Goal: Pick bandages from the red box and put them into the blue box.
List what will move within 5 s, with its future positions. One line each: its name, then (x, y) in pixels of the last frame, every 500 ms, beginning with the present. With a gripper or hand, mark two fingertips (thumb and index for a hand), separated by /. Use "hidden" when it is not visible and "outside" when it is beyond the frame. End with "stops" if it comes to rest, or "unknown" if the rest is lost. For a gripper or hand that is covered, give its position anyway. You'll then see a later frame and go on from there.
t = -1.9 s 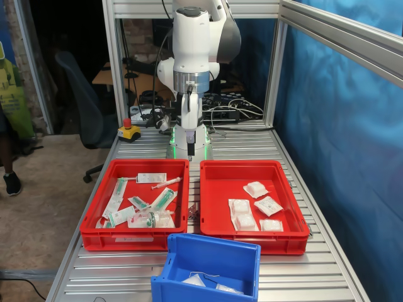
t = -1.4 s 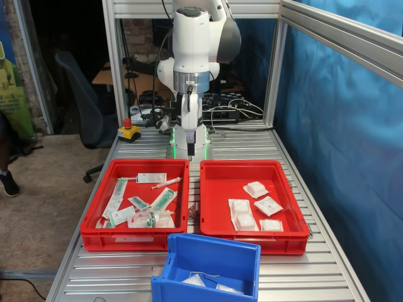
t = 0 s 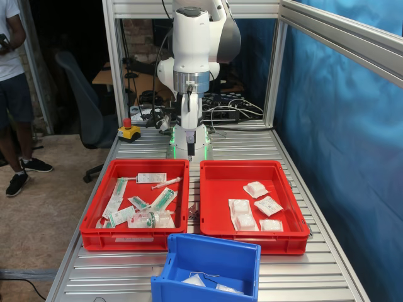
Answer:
hand on the left: (3, 40)/(4, 47) outside outside outside outside outside (30, 30)/(32, 37) (28, 28)/(31, 35) (24, 26)/(28, 33) (21, 24)/(24, 30) (4, 29)/(6, 35)
hand on the right: (6, 43)/(1, 50) outside outside outside outside outside (38, 33)/(33, 38) (36, 31)/(32, 36) (32, 28)/(29, 33) (29, 24)/(25, 30) (8, 26)/(4, 32)

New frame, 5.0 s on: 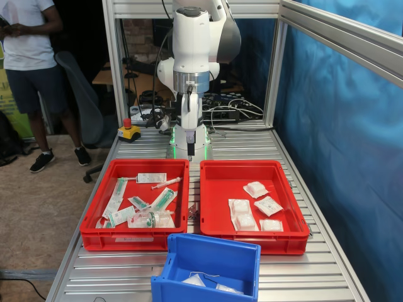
gripper: (191, 155)/(191, 144) (191, 155)/(191, 144) (191, 155)/(191, 144) (191, 155)/(191, 144) (191, 155)/(191, 144) (192, 160)/(192, 148) (202, 168)/(202, 155) (213, 176)/(212, 162) (229, 190)/(225, 176) (235, 195)/(231, 180) (237, 197)/(232, 182)
hand on the left: (4, 29)/(6, 35) outside outside (9, 21)/(9, 28) outside outside outside outside outside outside outside
hand on the right: (8, 26)/(4, 32) (2, 29)/(0, 35) (20, 27)/(17, 34) (33, 20)/(30, 26) outside outside outside outside outside outside outside

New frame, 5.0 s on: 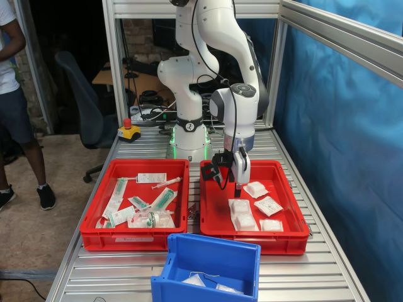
gripper: (237, 197)/(232, 182) (239, 199)/(234, 184) (242, 205)/(236, 189) (244, 210)/(238, 194) (244, 215)/(237, 199) (244, 219)/(238, 202) (245, 220)/(239, 203) (246, 221)/(239, 204) (249, 220)/(241, 203) (247, 219)/(240, 202) (245, 217)/(238, 201)

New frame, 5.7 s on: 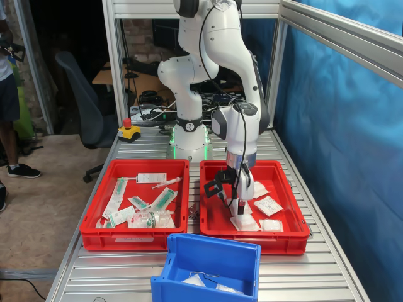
white wrapped bandage: (239, 207) (239, 207) (239, 207) (239, 207) (239, 208) (240, 208) (238, 206) (235, 194) (230, 173) (223, 171) (215, 192)
gripper: (241, 214)/(234, 198) (242, 214)/(235, 198) (244, 214)/(236, 198) (246, 214)/(237, 198) (244, 215)/(237, 199) (243, 214)/(239, 204) (240, 211)/(238, 205) (235, 199)/(234, 194) (230, 178)/(229, 173) (222, 176)/(222, 171) (213, 197)/(213, 193)
hand on the left: (8, 44)/(11, 52) (8, 44)/(11, 52) (8, 44)/(10, 52) (8, 44)/(10, 52) (6, 45)/(8, 53) (6, 46)/(8, 54) (8, 46)/(11, 54) (9, 48)/(11, 56) (6, 52)/(6, 60) outside outside

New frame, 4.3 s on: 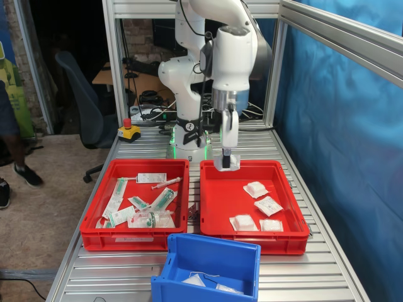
white wrapped bandage: (227, 163) (218, 184) (210, 205) (202, 223) (196, 227) (196, 226) (209, 243) (233, 278) (222, 279) stops
gripper: (226, 167)/(226, 163) (217, 189)/(217, 184) (207, 210)/(208, 205) (198, 229)/(199, 224) (193, 233)/(193, 228) (192, 233)/(193, 228) (191, 234)/(194, 226) (189, 237)/(196, 222) (189, 237)/(197, 220) (191, 234)/(198, 218) (215, 222)/(220, 208)

